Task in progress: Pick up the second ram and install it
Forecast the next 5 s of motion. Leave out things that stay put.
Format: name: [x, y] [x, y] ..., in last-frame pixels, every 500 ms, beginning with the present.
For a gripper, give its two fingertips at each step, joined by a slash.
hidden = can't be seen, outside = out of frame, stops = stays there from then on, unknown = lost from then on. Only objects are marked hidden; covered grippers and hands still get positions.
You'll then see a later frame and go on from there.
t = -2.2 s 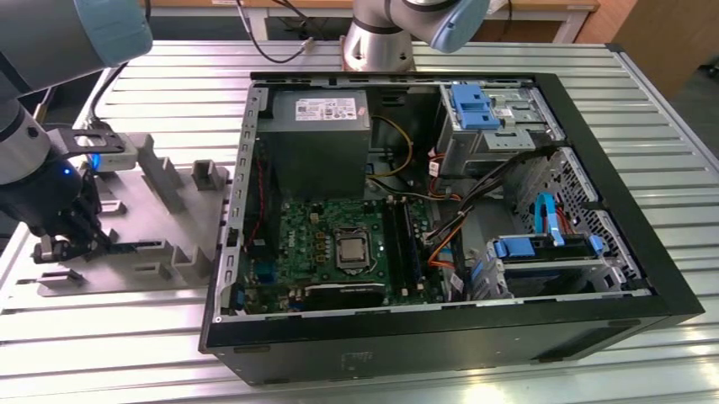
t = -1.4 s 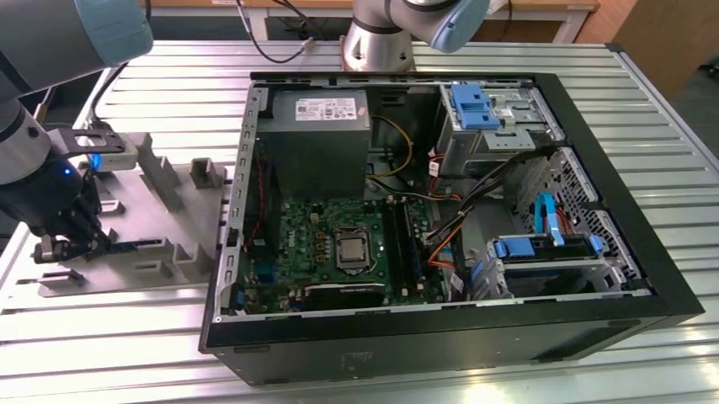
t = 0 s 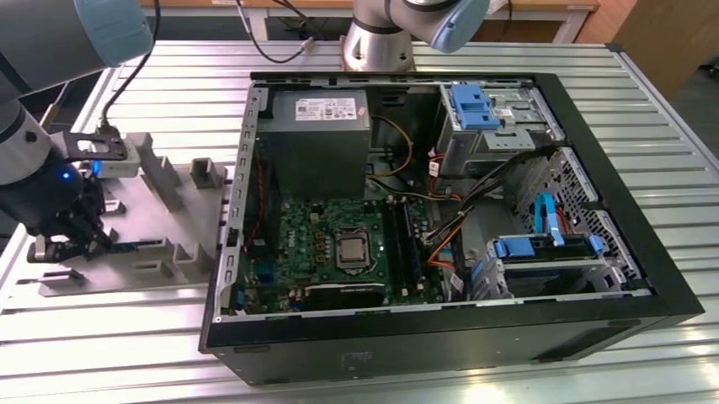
blue RAM stick: [109, 248] [109, 249] [110, 249] [110, 249] [110, 249] [108, 246] [103, 241] [96, 234] [87, 224] [78, 214] [70, 204]
gripper: [114, 259]/[113, 261] [114, 259]/[113, 261] [114, 259]/[114, 261] [115, 259]/[114, 260] [114, 259]/[114, 260] [114, 258]/[113, 259] [107, 252]/[107, 254] [101, 246]/[100, 248] [92, 238]/[92, 240] [82, 229]/[82, 231] [72, 219]/[71, 221]

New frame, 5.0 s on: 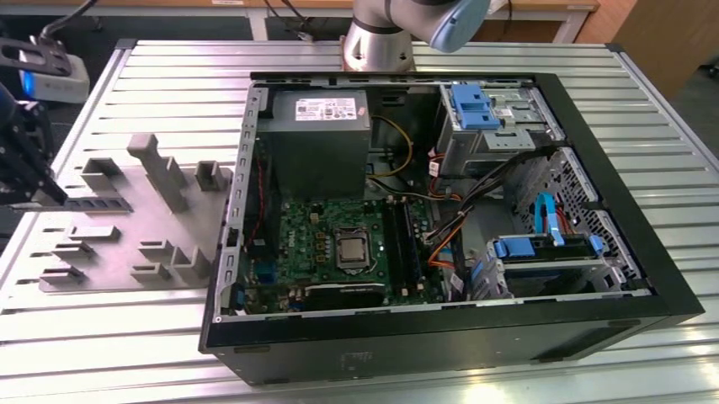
blue RAM stick: [70, 204] [56, 192] [43, 179] [28, 165] [18, 155] [15, 151] [26, 150] [39, 150] [55, 150] [73, 149] [88, 148]
gripper: [72, 219]/[71, 221] [60, 208]/[59, 210] [47, 196]/[46, 198] [33, 183]/[32, 185] [19, 170]/[18, 172] [18, 169]/[17, 171] [23, 169]/[22, 171] [38, 168]/[37, 170] [56, 168]/[55, 170] [73, 167]/[71, 169] [89, 166]/[88, 169]

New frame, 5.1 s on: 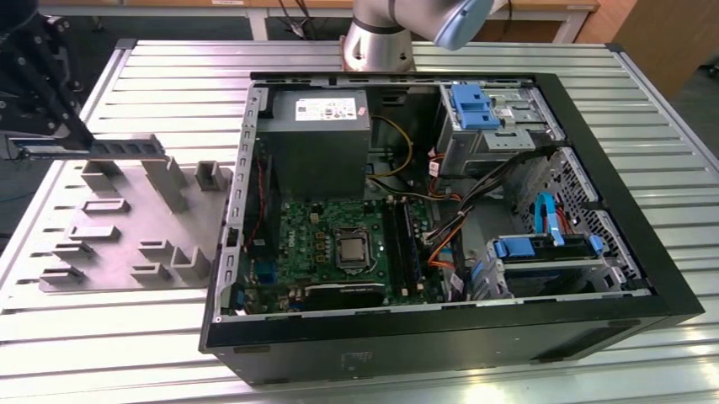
blue RAM stick: [91, 148] [109, 147] [130, 147] [154, 146] [179, 146] [203, 146] [227, 146] [250, 145] [273, 145] [296, 144] [319, 144]
gripper: [93, 166]/[92, 168] [110, 166]/[109, 168] [130, 165]/[129, 167] [153, 164]/[152, 166] [176, 164]/[175, 166] [199, 163]/[198, 165] [222, 162]/[221, 164] [244, 162]/[244, 164] [267, 161]/[266, 163] [289, 160]/[289, 162] [311, 160]/[311, 162]

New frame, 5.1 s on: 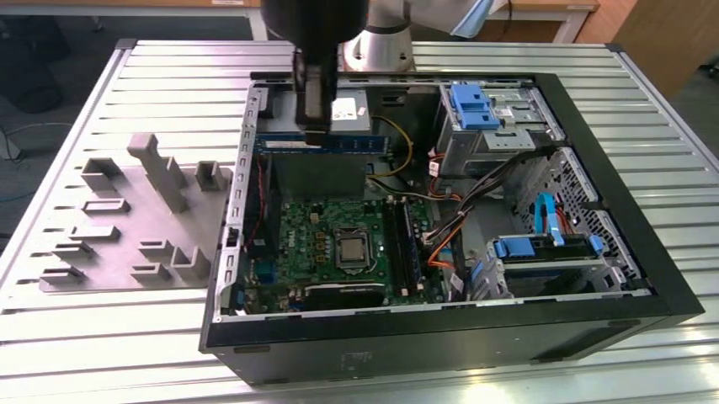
blue RAM stick: [324, 144] [345, 148] [354, 153] [354, 160] [354, 166] [354, 173] [354, 179] [354, 184] [354, 186] stops
gripper: [316, 160]/[316, 162] [345, 162]/[345, 164] [347, 168]/[347, 169] [348, 174]/[348, 176] [348, 180]/[348, 182] [348, 186]/[348, 188] [348, 192]/[348, 194] [348, 198]/[349, 200] [349, 203]/[349, 205] stops

